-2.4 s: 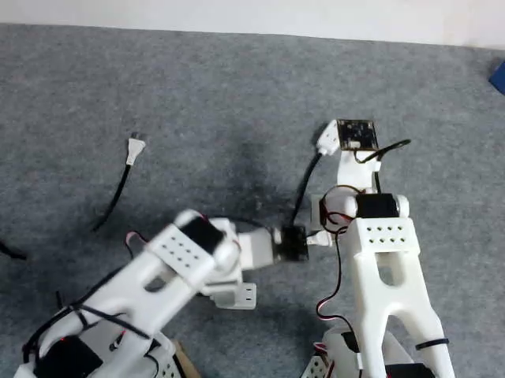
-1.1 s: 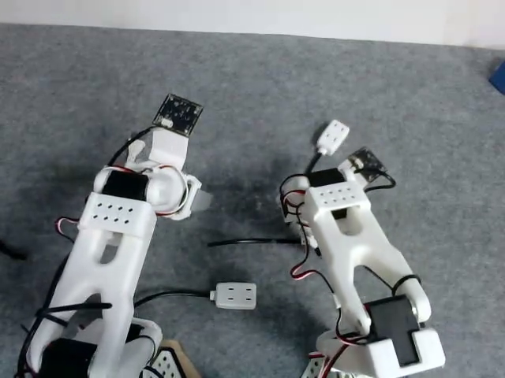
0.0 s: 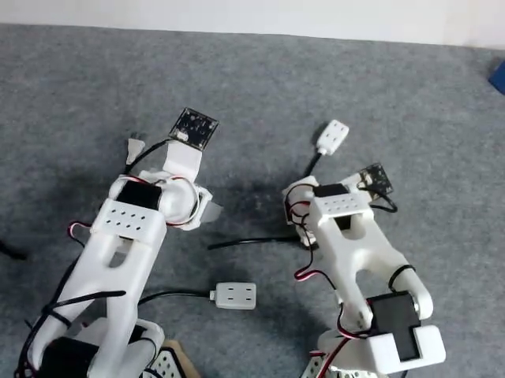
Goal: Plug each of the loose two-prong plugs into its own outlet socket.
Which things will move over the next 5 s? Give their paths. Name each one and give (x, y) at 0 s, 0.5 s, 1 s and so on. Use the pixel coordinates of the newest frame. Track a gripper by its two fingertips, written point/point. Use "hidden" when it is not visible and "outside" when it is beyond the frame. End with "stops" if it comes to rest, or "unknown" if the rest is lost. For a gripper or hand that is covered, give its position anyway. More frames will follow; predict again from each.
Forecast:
white plug with black cord: (272, 240) (273, 236) (281, 237) (299, 245) (302, 257) (282, 274) (257, 290) (251, 292) (248, 291) (254, 283) (261, 274)
left gripper: (163, 194)/(222, 211) (163, 194)/(222, 211) (160, 193)/(218, 209) (154, 190)/(210, 204) (146, 189)/(202, 200) (135, 189)/(196, 199) (140, 201)/(197, 216) (147, 203)/(203, 220) (151, 201)/(207, 218) (151, 197)/(212, 213) (151, 194)/(217, 208)
right gripper: (306, 232)/(317, 247) (308, 229)/(317, 243) (303, 224)/(311, 233) (286, 216)/(296, 215) (269, 218)/(280, 211) (250, 237)/(261, 229) (224, 254)/(235, 244) (216, 252)/(227, 243) (213, 252)/(224, 243) (217, 245)/(228, 235) (222, 238)/(233, 228)

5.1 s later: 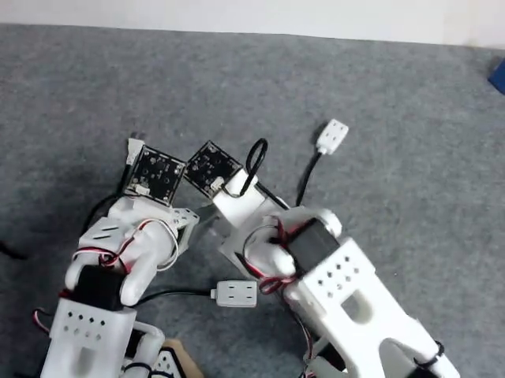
white plug with black cord: (262, 272) (267, 243) (288, 261) (285, 283) (285, 297) (289, 293) (293, 292) (296, 296) (299, 302) (305, 308) (301, 276)
left gripper: (151, 193)/(218, 207) (147, 187)/(210, 199) (138, 203)/(191, 220) (120, 205)/(178, 203) (113, 206)/(173, 197) (113, 206)/(173, 197) (112, 207)/(171, 197) (108, 208)/(164, 197) stops
right gripper: (223, 236)/(234, 227) (219, 214)/(229, 204) (245, 230)/(255, 220) (238, 260)/(246, 249) (236, 280)/(244, 268) (242, 277)/(250, 265) (247, 276)/(255, 264) (251, 279)/(259, 268) (254, 283)/(263, 272) (262, 284)/(270, 273) (260, 248)/(270, 238)

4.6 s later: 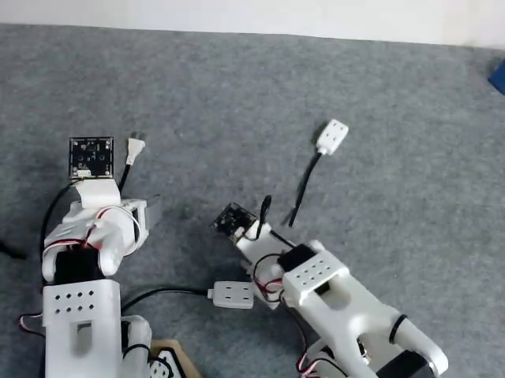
white plug with black cord: (306, 309) (298, 275) (277, 269) (274, 266) (276, 265) (284, 266) (281, 269) (278, 274) (296, 294) (296, 299) (291, 299)
left gripper: (107, 208)/(161, 197) (107, 208)/(164, 200) (111, 210)/(184, 208) (128, 213)/(205, 221) (126, 213)/(203, 220) (107, 210)/(181, 205) (104, 210)/(175, 202) stops
right gripper: (264, 284)/(272, 273) (256, 248)/(266, 238) (229, 248)/(238, 237) (226, 243)/(235, 232) (229, 246)/(238, 235) (237, 256)/(245, 245) (237, 274)/(244, 262) (236, 293)/(242, 281) (243, 291)/(254, 284) (239, 290)/(252, 285) (233, 289)/(246, 284)

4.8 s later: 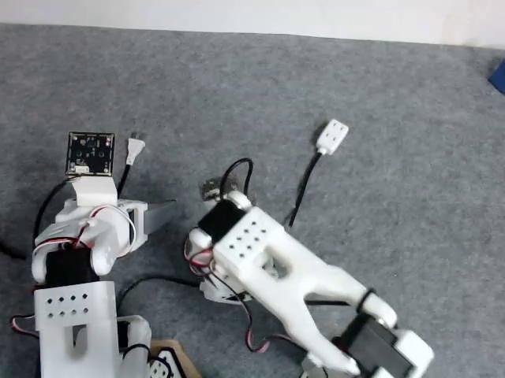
white plug with black cord: (288, 296) (296, 305) (298, 306) (300, 307) (294, 304) (287, 302) (262, 307) (265, 279) (263, 270) (275, 271) (286, 271)
left gripper: (106, 211)/(175, 203) (107, 212)/(177, 205) (107, 212)/(177, 205) (107, 212)/(177, 205) (105, 212)/(175, 205) (104, 212)/(174, 205) (101, 213)/(170, 206) (102, 215)/(171, 208) (104, 219)/(173, 214) (106, 220)/(174, 216) (108, 222)/(175, 218)
right gripper: (232, 289)/(245, 284) (235, 288)/(248, 283) (238, 291)/(250, 285) (240, 294)/(252, 288) (238, 295)/(251, 289) (237, 296)/(249, 291) (248, 270)/(260, 264) (258, 231)/(271, 226) (259, 221)/(271, 215) (267, 224)/(279, 219) (275, 228)/(287, 224)

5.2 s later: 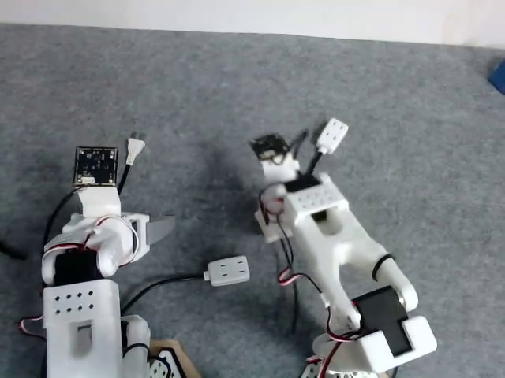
white plug with black cord: (290, 272) (286, 236) (258, 264) (261, 283) (263, 273) (273, 248) (279, 255) (298, 283) (306, 287) (308, 281) (305, 269)
left gripper: (109, 222)/(175, 219) (109, 222)/(175, 219) (110, 208)/(180, 203) (124, 204)/(195, 206) (128, 206)/(198, 210) (132, 211)/(202, 217) (125, 211)/(196, 214) (107, 211)/(177, 203) (107, 211)/(178, 204) (109, 212)/(180, 206) (112, 212)/(182, 208)
right gripper: (278, 230)/(290, 225) (249, 208)/(260, 200) (222, 231)/(232, 221) (221, 247)/(230, 237) (221, 245)/(231, 234) (223, 234)/(232, 223) (228, 238)/(237, 228) (239, 260)/(249, 250) (261, 262)/(270, 252) (268, 260)/(277, 250) (264, 255)/(274, 245)

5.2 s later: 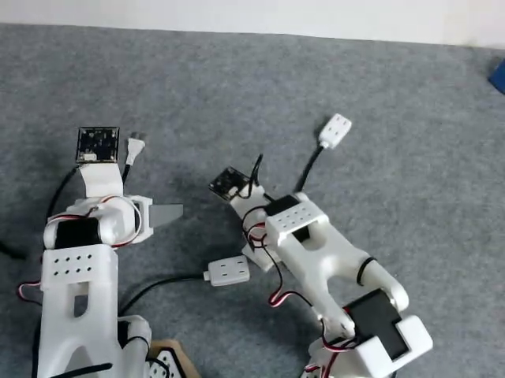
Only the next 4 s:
white plug with black cord: (304, 264) (298, 256) (293, 249) (271, 242) (264, 240) (264, 239) (260, 236) (265, 229) (263, 223)
left gripper: (113, 213)/(183, 209) (112, 210)/(182, 205) (110, 207)/(181, 201) (118, 208)/(189, 209) (130, 213)/(202, 222) (128, 215)/(200, 222) (118, 215)/(190, 214) (114, 214)/(186, 211) (114, 214)/(186, 211)
right gripper: (263, 254)/(272, 243) (254, 240)/(263, 230) (244, 226)/(254, 216) (224, 229)/(234, 219) (218, 235)/(227, 224) (223, 241)/(232, 231) (226, 252)/(235, 242) (233, 252)/(242, 241) (231, 246)/(240, 235)

